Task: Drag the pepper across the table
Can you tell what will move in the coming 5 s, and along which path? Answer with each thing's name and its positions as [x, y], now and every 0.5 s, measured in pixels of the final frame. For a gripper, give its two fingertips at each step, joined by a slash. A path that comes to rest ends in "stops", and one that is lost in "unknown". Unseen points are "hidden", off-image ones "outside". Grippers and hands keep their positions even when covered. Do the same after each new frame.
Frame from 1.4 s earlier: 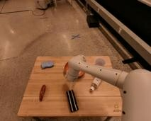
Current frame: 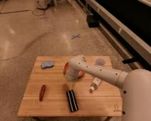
dark red pepper: [42, 93] [42, 93] [42, 93] [42, 93] [42, 93] [42, 93] [42, 93] [40, 93] [40, 91] [40, 87] [40, 84]
robot's right gripper: [70, 89]/[63, 80] [70, 89]/[63, 80] [69, 89]/[63, 79] [60, 86]/[52, 76] [53, 85]/[43, 78] [48, 88]/[37, 82] [45, 89]/[34, 85] [43, 88]/[37, 86] [42, 85]/[41, 85] [42, 81]/[41, 80] [41, 77]/[41, 76]

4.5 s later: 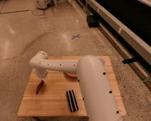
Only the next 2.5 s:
dark red pepper: [40, 87] [40, 84] [41, 81] [43, 78] [46, 75] [47, 74]
robot's right gripper: [42, 81]/[41, 80] [41, 77]/[41, 76] [42, 74]/[41, 74] [45, 72]/[44, 72] [49, 71]/[46, 69] [55, 72]/[47, 66]

